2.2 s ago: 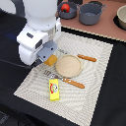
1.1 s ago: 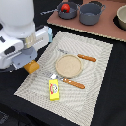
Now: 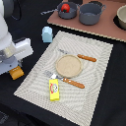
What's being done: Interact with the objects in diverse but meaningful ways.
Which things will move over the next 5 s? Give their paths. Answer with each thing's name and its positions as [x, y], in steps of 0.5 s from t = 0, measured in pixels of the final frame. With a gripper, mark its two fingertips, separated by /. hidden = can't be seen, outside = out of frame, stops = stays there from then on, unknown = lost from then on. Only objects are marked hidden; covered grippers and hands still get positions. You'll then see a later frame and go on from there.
gripper: [8, 69]/[18, 65] [7, 70]/[24, 62] [18, 55]/[34, 46] [30, 35]/[44, 27] [40, 22]/[51, 14] [43, 25]/[49, 15] [45, 25]/[47, 15] [47, 26]/[48, 16] [46, 28]/[48, 18] [46, 29]/[48, 18] [45, 32]/[47, 21]

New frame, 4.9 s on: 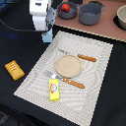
light blue milk carton: [47, 34] [47, 34] [48, 34] [49, 33] [49, 32] [51, 31] [59, 28] [69, 22] [76, 25] [78, 34] [74, 41]
gripper: [45, 31]/[47, 20] [45, 33]/[47, 22] [46, 32]/[50, 21] [47, 33]/[50, 22] [47, 33]/[50, 24] [48, 32]/[50, 26] [58, 27]/[60, 20] [67, 20]/[69, 14] [74, 24]/[76, 17] [77, 33]/[79, 26] [71, 41]/[74, 34]

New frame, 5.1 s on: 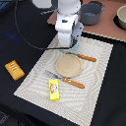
gripper: [71, 42]/[74, 35] [77, 35]/[82, 24] [71, 30]/[77, 19] [62, 36]/[70, 26] [52, 46]/[62, 35] [40, 55]/[53, 44] [28, 63]/[42, 52] [14, 69]/[31, 59] [9, 71]/[26, 61] [8, 72]/[25, 62] [6, 75]/[23, 66]

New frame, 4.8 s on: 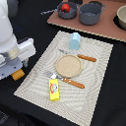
toy bread loaf: [15, 70] [15, 70] [13, 71] [19, 66] [30, 59] [45, 50] [59, 41] [68, 43] [73, 50] [72, 57] [68, 62]
gripper: [7, 74]/[24, 64] [5, 76]/[22, 67] [7, 75]/[19, 68] [12, 72]/[22, 67] [28, 58]/[38, 52] [44, 47]/[52, 41] [56, 45]/[63, 39] [65, 48]/[72, 41] [70, 54]/[77, 47] [68, 61]/[75, 54] [64, 66]/[72, 59]

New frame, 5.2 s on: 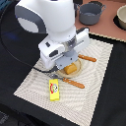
gripper: [63, 65]/[74, 59] [63, 61]/[82, 56] [67, 42]/[86, 37] [75, 17]/[94, 11] [79, 7]/[95, 1] [75, 5]/outside [74, 5]/outside [76, 9]/[88, 2] [77, 11]/[89, 5] [76, 15]/[87, 9] [75, 20]/[86, 14]

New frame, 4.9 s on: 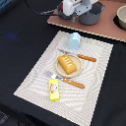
gray two-handled pot: [90, 14] [90, 14] [90, 14] [93, 10] [92, 12] [89, 18] [85, 23] [82, 23] [78, 24] [71, 30] [63, 38]
gripper: [75, 19]/[86, 13] [75, 23]/[85, 17] [79, 21]/[82, 19] [83, 16]/[84, 16] [82, 15]/[82, 15] [76, 24]/[76, 24] [72, 27]/[72, 27] [68, 25]/[68, 25] [64, 26]/[65, 26] [57, 32]/[58, 32] [47, 42]/[47, 42]

